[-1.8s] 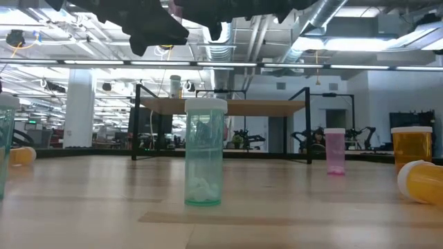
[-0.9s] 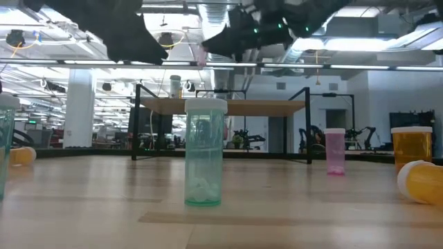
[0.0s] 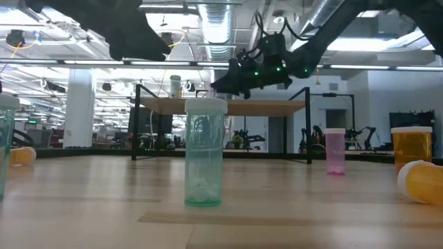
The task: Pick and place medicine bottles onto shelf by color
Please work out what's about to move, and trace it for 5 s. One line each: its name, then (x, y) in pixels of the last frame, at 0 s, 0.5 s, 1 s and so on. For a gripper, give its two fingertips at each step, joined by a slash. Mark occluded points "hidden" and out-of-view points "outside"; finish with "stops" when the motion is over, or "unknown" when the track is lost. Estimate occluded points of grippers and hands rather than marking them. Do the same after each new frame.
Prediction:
robot's left gripper: (165, 59)/(170, 53) (165, 59)/(170, 53) (165, 59)/(170, 53) (166, 59)/(170, 53) (166, 59)/(170, 53) (167, 59)/(170, 51) (165, 61)/(169, 54) (154, 75)/(159, 66) (134, 82)/(139, 72) (102, 85)/(109, 78) (58, 117)/(66, 113)
robot's right gripper: (211, 85)/(214, 89) (211, 88)/(214, 90) (211, 89)/(214, 92) (210, 90)/(215, 94) (212, 88)/(217, 93) (220, 76)/(225, 82) (236, 60)/(238, 69) (250, 34)/(247, 47) (260, 2)/(253, 17) outside outside

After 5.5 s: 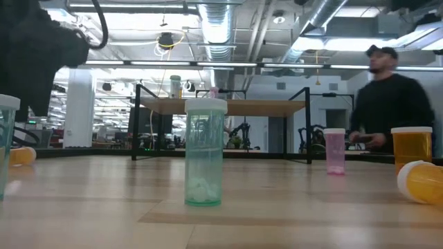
orange pill bottle: (19, 156) (19, 156) (19, 156) (57, 118) (104, 71) (154, 10) (192, 3) (214, 15) (215, 10) stops
robot's left gripper: (24, 121)/(42, 116) outside/(4, 108) outside/(12, 151) outside/(4, 166) (52, 137)/(56, 136) (156, 22)/(158, 12) (201, 12)/outside (220, 24)/(223, 11) (222, 18)/(225, 6) stops
robot's right gripper: outside outside outside outside outside outside outside outside outside/(222, 14) outside/(213, 2) outside

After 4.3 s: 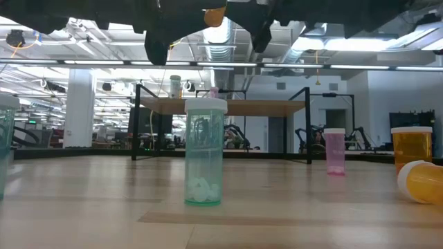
orange pill bottle: (216, 9) (215, 9) (215, 9) (215, 10) (211, 10) (209, 28) (216, 53) (219, 59) (213, 83) (212, 90) (213, 92)
robot's left gripper: (223, 17)/(225, 5) (223, 19)/(225, 6) (223, 18)/(225, 6) (222, 21)/(226, 5) (207, 35)/(214, 8) (165, 24)/outside (158, 62)/(158, 46) (160, 60)/(159, 43) (163, 61)/(162, 45) stops
robot's right gripper: outside/(213, 6) outside outside outside outside (215, 10)/(214, 23) (216, 42)/(219, 49) (219, 51)/(223, 55) (207, 77)/(211, 81) (207, 82)/(212, 85) (208, 83)/(212, 86)

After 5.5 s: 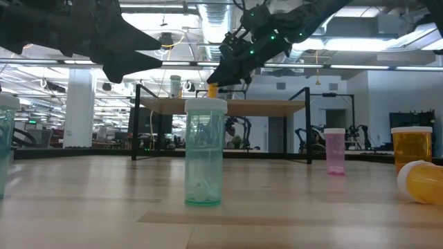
robot's left gripper: (163, 63)/(161, 47) (162, 66)/(161, 50) (161, 67)/(160, 49) (158, 54)/(157, 32) (189, 10)/outside (173, 18)/outside (118, 36)/(118, 4) (86, 79)/(74, 46) (45, 85)/(13, 40) (50, 79)/(13, 33) (35, 100)/outside
robot's right gripper: (207, 82)/(213, 86) (225, 60)/(230, 66) (226, 42)/(228, 52) (257, 21)/(256, 35) outside outside outside outside stops

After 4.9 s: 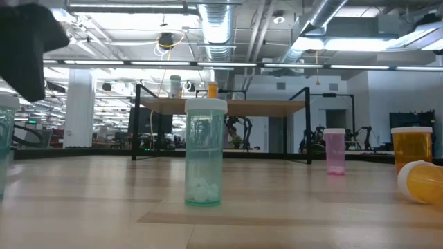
green pill bottle: (1, 146) (1, 146) (1, 146) (1, 145) (88, 85) (159, 53) (204, 49) (212, 62) (212, 76) (214, 85) (213, 88)
robot's left gripper: (36, 99)/outside (24, 101)/outside (24, 112)/outside (8, 108)/outside (84, 68)/(74, 57) (173, 32)/(175, 24) (204, 33)/(207, 28) (210, 65)/(214, 63) (211, 68)/(214, 65) (215, 80)/(218, 78) (211, 81)/(214, 78)

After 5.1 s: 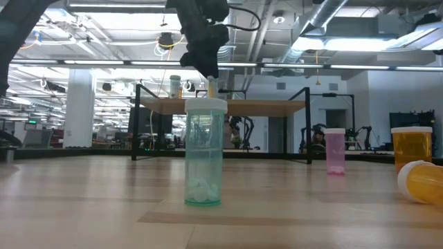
robot's left gripper: (210, 81)/(214, 78) (208, 82)/(214, 78) (205, 51)/(212, 47) (191, 17)/(193, 12) outside outside outside outside outside outside outside

